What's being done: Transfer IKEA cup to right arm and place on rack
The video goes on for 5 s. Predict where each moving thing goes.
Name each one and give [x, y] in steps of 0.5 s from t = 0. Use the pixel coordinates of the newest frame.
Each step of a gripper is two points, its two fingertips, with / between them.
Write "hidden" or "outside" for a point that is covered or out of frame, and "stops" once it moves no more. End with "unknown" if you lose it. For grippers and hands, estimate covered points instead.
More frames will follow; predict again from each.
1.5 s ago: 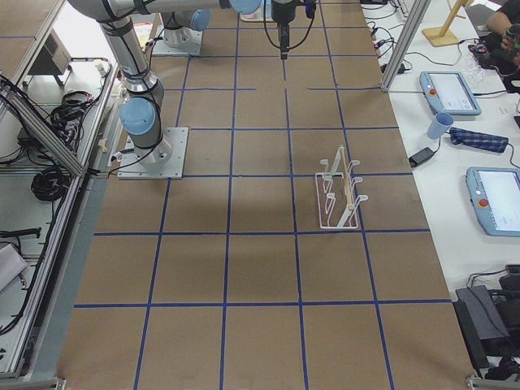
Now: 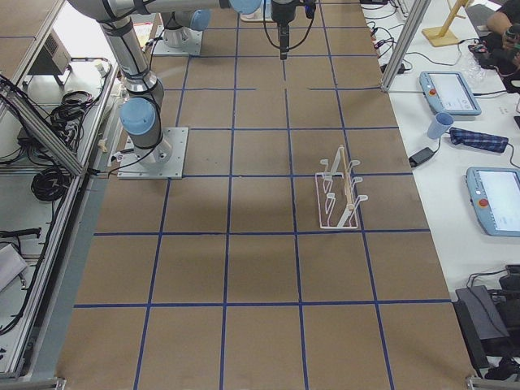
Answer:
robot's left gripper: outside outside outside outside outside outside outside outside [277, 5]/[277, 4] [273, 10]/[273, 9] [271, 11]/[271, 10]
robot's right gripper: [282, 43]/[284, 59] [282, 43]/[284, 59] [282, 43]/[284, 59] [282, 43]/[284, 59] [282, 43]/[284, 59] [284, 44]/[283, 62] [286, 48]/[283, 69] [286, 51]/[278, 77] [282, 40]/[268, 67] [276, 17]/[259, 42] [281, 8]/[262, 31]

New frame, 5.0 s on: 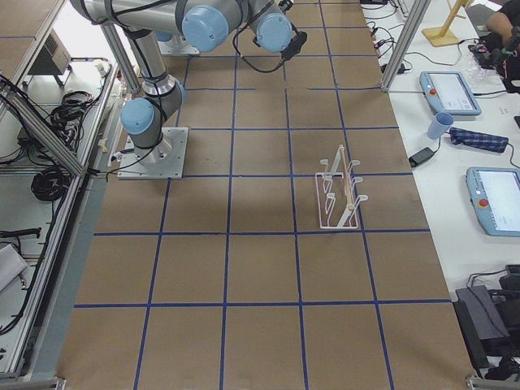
robot's left gripper: [271, 11]/[271, 10] [271, 11]/[271, 11] [271, 12]/[271, 11] [271, 11]/[271, 10] [271, 11]/[271, 10] [271, 11]/[271, 11] [271, 12]/[271, 11] [271, 11]/[271, 11] [271, 12]/[271, 11] [271, 17]/[272, 5] [270, 17]/outside
robot's right gripper: [281, 8]/[262, 32] [278, 4]/[260, 26] outside/[262, 21] outside/[262, 17] outside/[264, 15] outside/[265, 15] outside/[265, 13] outside/[266, 12] outside/[268, 10] outside/[268, 10] [283, 2]/[272, 19]

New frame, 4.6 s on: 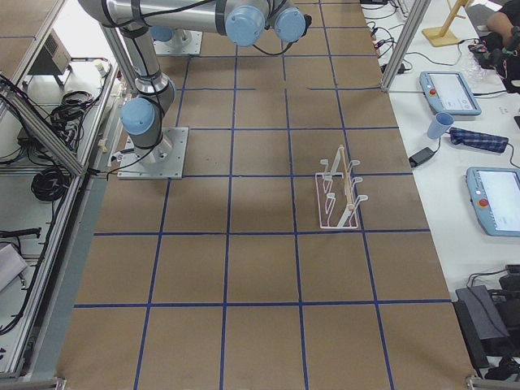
white plastic cup: hidden hidden [273, 55] [277, 71] [287, 97] [308, 121] [329, 144] [329, 151] [329, 159] [325, 165] [322, 170]
robot's left gripper: [271, 17]/[272, 5] [271, 16]/outside [275, 15]/outside [283, 12]/outside [284, 15]/[291, 5] [283, 2]/[288, 6] outside outside outside stops
robot's right gripper: outside/[268, 10] [284, 6]/[273, 22] [278, 28]/[269, 45] [281, 59]/[276, 76] [290, 86]/[288, 101] [317, 112]/[318, 126] [330, 133]/[334, 147] [332, 143]/[336, 157] [330, 148]/[335, 162] [330, 147]/[335, 163] [329, 143]/[335, 161]

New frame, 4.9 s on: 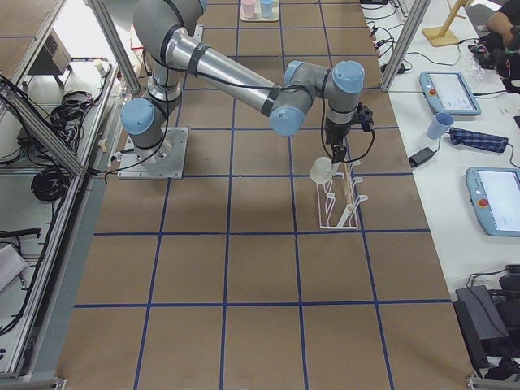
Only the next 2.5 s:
robot's right gripper: [330, 145]/[335, 163] [320, 129]/[325, 147] [297, 104]/[299, 121] [278, 92]/[278, 109] [282, 70]/[283, 85] [290, 45]/[292, 60]

